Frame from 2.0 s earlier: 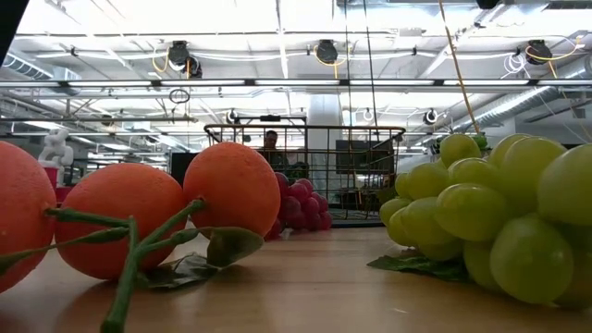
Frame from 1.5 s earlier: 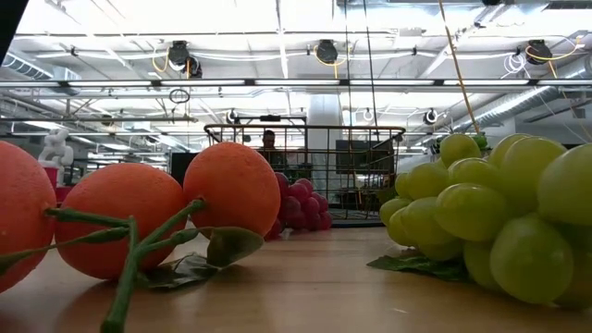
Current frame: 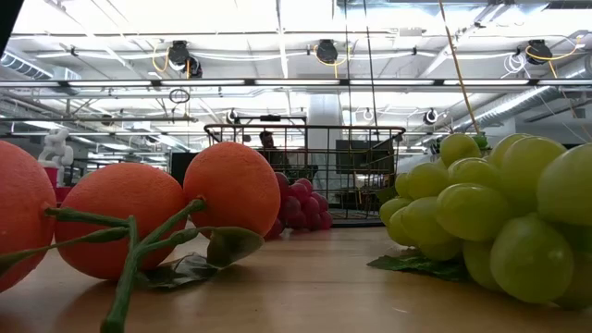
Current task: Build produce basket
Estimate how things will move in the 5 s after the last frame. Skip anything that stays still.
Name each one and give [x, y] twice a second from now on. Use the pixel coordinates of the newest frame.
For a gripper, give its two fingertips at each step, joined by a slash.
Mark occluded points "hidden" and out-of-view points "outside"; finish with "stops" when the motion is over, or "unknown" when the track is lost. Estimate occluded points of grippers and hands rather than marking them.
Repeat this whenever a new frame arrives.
dark red apple: hidden hidden hidden hidden [345, 50] [338, 104] [337, 137] [345, 181] [337, 194] stops
robot's left gripper: outside outside outside outside [209, 11]/outside [211, 6]/outside [214, 40]/[220, 27] [203, 25]/[208, 11] [196, 11]/outside [191, 28]/[197, 12] outside
robot's right gripper: outside outside outside outside [336, 11]/[346, 34] [318, 93]/[334, 106] [317, 124]/[334, 133] [321, 130]/[341, 138] [348, 59]/[364, 78] [400, 19]/[413, 58] outside/[457, 46]

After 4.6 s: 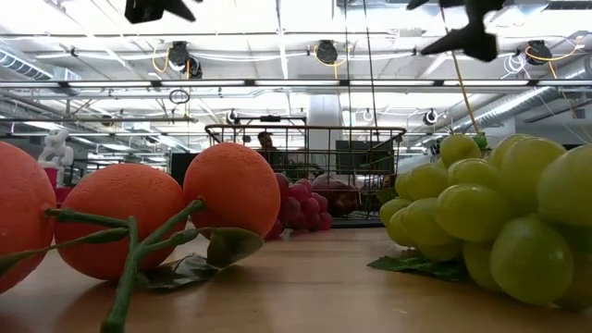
robot's left gripper: [195, 18]/outside outside outside [230, 19]/[239, 1] [234, 38]/[242, 24] [243, 39]/[251, 24] [246, 38]/[253, 23] stops
robot's right gripper: [411, 8]/[424, 50] outside/[464, 47] [477, 27]/[496, 68] [500, 67]/[537, 94] [504, 91]/[547, 109] [491, 118]/[539, 127] [511, 153]/[555, 146] [508, 165]/[551, 158] [513, 184]/[556, 177] [512, 184]/[548, 179] [505, 179]/[543, 182]

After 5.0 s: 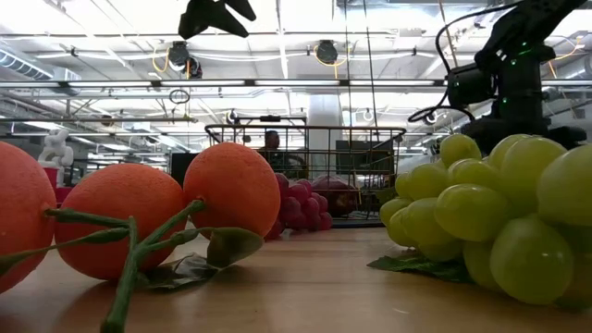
bright red apple: hidden [462, 125] [399, 60] [341, 35] [329, 87] [341, 123] [344, 151] [343, 179] [343, 191] stops
robot's left gripper: [248, 35]/[255, 20] [248, 34]/[255, 19] [248, 35]/[254, 20] [230, 32]/[236, 16] [212, 35]/[218, 20] [202, 43]/[208, 30] [202, 44]/[208, 31] [196, 44]/[202, 31] [185, 26]/[191, 8] [71, 2]/outside outside
robot's right gripper: [505, 179]/[543, 182] [456, 118]/[491, 144] [393, 30]/[404, 68] [342, 7]/[346, 46] [324, 68]/[335, 100] [342, 109]/[353, 126] [341, 97]/[356, 115] [375, 30]/[390, 63] [422, 16]/[438, 64] outside/[471, 53] outside/[485, 47]

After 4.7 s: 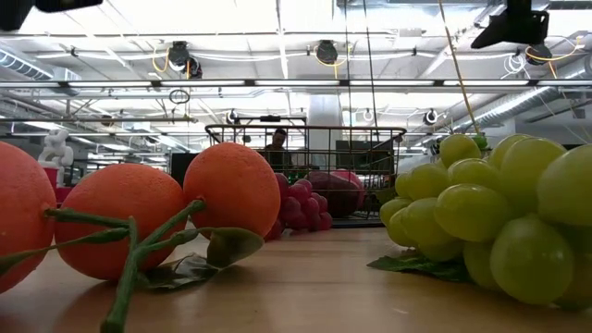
green pear: hidden hidden hidden hidden hidden hidden [42, 86] [130, 2] hidden hidden hidden
robot's left gripper: [1, 35]/outside outside outside outside outside outside [76, 110]/[51, 95] outside outside outside outside
robot's right gripper: outside/[475, 45] outside/[502, 49] outside/[523, 65] outside/[516, 66] outside/[516, 66] outside/[507, 70] outside/[483, 62] outside/[451, 58] outside/[436, 50] outside/[424, 61] [402, 7]/[418, 66]

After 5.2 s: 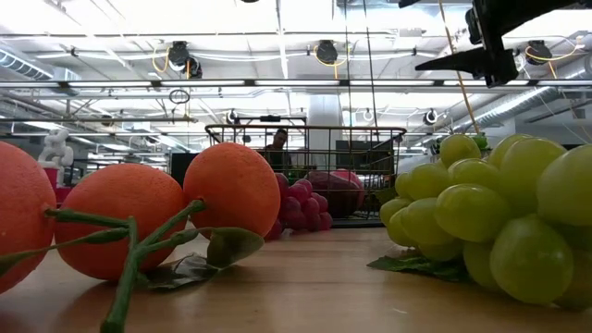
dark red apple: [331, 194] [331, 194] [333, 194] [345, 194] [352, 194] stops
green pear: hidden [271, 33] [289, 118] [284, 164] [282, 192] [283, 189] stops
robot's left gripper: outside [290, 32]/[297, 20] [311, 115]/[320, 108] [317, 121]/[334, 107] [310, 55]/[321, 38] [296, 18]/[303, 3] outside outside outside outside outside
robot's right gripper: [401, 8]/[417, 66] outside/[428, 29] outside/[443, 18] outside/[449, 15] outside/[452, 29] outside/[449, 29] outside/[473, 19] [500, 33]/[556, 97] [503, 132]/[553, 170] [494, 181]/[542, 217] [479, 167]/[507, 197]

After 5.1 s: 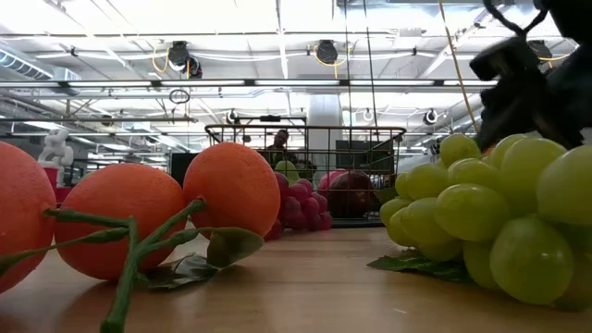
yellow-red mango: [511, 168] [407, 48] hidden hidden [352, 0] [354, 10] [357, 33] [314, 25] [271, 67] [255, 114] hidden
robot's left gripper: outside outside [247, 19]/[254, 6] [250, 26]/[258, 16] [250, 34]/[258, 26] [250, 36]/[258, 28] [222, 4]/outside [179, 18]/[181, 7] [165, 19]/[168, 9] [167, 28]/[170, 20] [167, 30]/[170, 22]
robot's right gripper: [471, 154]/[498, 187] [398, 22]/[408, 63] outside outside outside outside/[355, 24] [351, 16]/[355, 42] [327, 6]/[333, 33] [250, 59]/[265, 83] [249, 105]/[267, 128] [247, 102]/[272, 133]

